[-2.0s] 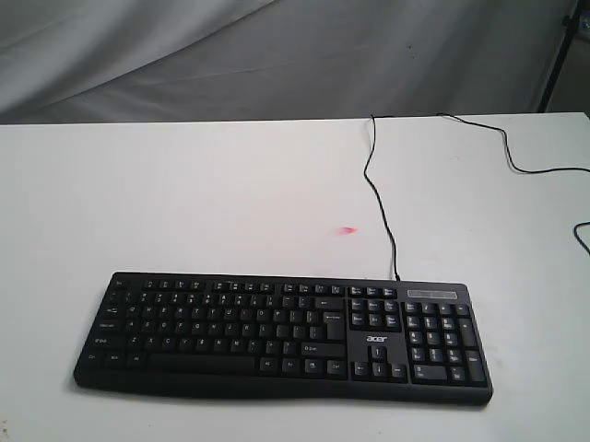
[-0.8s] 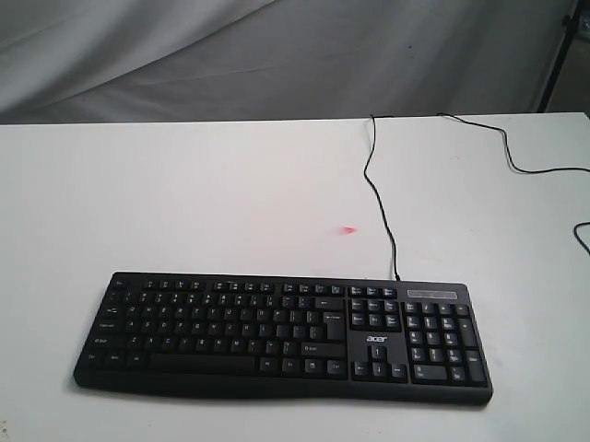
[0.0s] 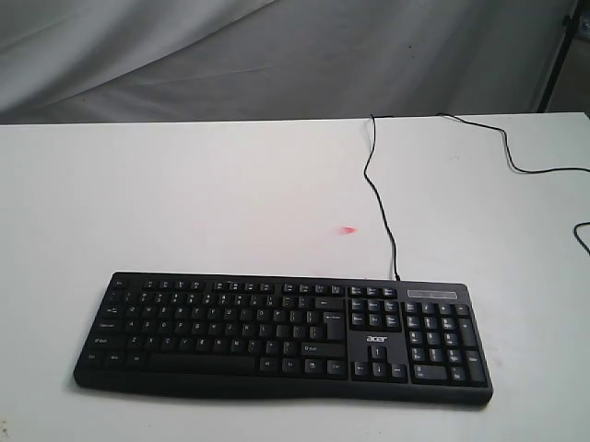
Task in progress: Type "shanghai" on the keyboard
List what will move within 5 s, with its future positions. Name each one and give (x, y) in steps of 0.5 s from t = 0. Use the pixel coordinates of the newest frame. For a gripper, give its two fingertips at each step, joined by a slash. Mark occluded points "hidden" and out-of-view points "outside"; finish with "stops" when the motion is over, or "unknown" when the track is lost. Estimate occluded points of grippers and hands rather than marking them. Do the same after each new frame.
robot's right gripper: outside outside outside outside outside outside outside outside (428, 36)/(428, 36) (336, 87)/(336, 87) (212, 212)/(212, 212)

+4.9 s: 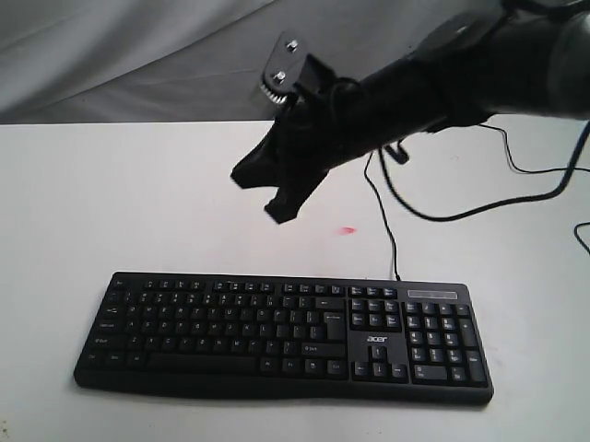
robot's right gripper: (233, 186)/(233, 186) (149, 298)/(149, 298) (127, 325)/(127, 325) (124, 320)/(124, 320) (121, 310)/(121, 310) (122, 320)/(122, 320) (129, 329)/(129, 329) (131, 326)/(131, 326) (133, 329)/(133, 329) (132, 322)/(132, 322) (124, 317)/(124, 317)

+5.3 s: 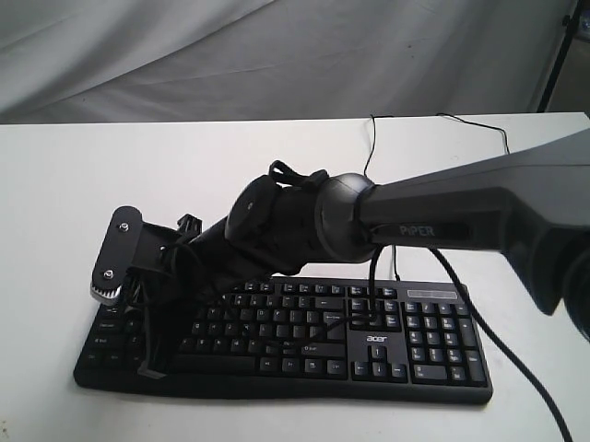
robot's right gripper: (127, 318)/(127, 318) (138, 317)/(138, 317) (199, 323)/(199, 323) (196, 316)/(196, 316) (201, 329)/(201, 329) (203, 336)/(203, 336) (196, 321)/(196, 321) (172, 320)/(172, 320) (113, 310)/(113, 310) (110, 321)/(110, 321) (116, 327)/(116, 327)

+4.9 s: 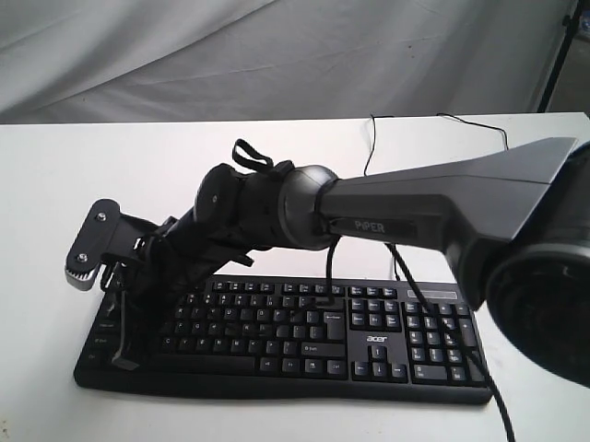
robot's right gripper: (112, 321)/(112, 321) (115, 328)/(115, 328) (117, 330)/(117, 330) (108, 317)/(108, 317) (123, 319)/(123, 319) (204, 316)/(204, 316) (211, 322)/(211, 322) (204, 340)/(204, 340) (204, 346)/(204, 346) stops

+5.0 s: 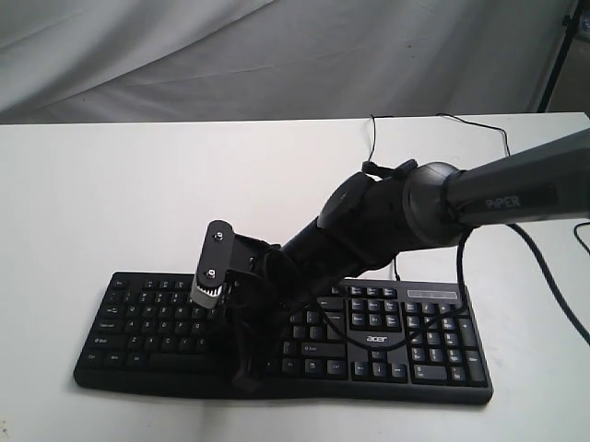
robot's right gripper: (206, 348)/(206, 348) (200, 329)/(200, 329) (190, 323)/(190, 323) (186, 322)/(186, 322) (186, 325)/(186, 325) (185, 326)/(185, 326) (185, 326)/(185, 326) (181, 317)/(181, 317) (184, 319)/(184, 319) (198, 322)/(198, 322) (199, 323)/(199, 323)

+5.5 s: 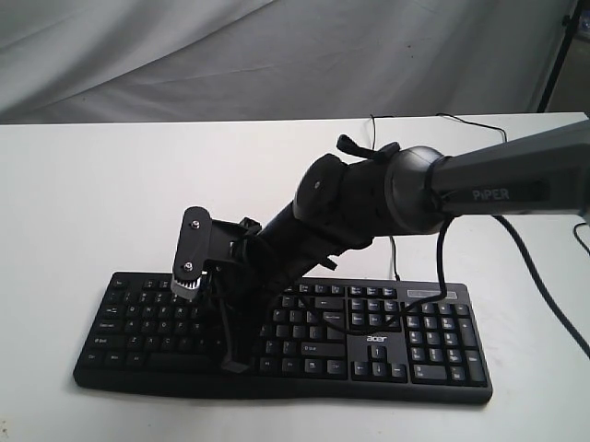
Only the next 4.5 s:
robot's right gripper: (199, 325)/(199, 325) (199, 326)/(199, 326) (203, 332)/(203, 332) (198, 321)/(198, 321) (180, 326)/(180, 326) (144, 320)/(144, 320) (116, 321)/(116, 321) (108, 321)/(108, 321) (114, 326)/(114, 326) (115, 327)/(115, 327)

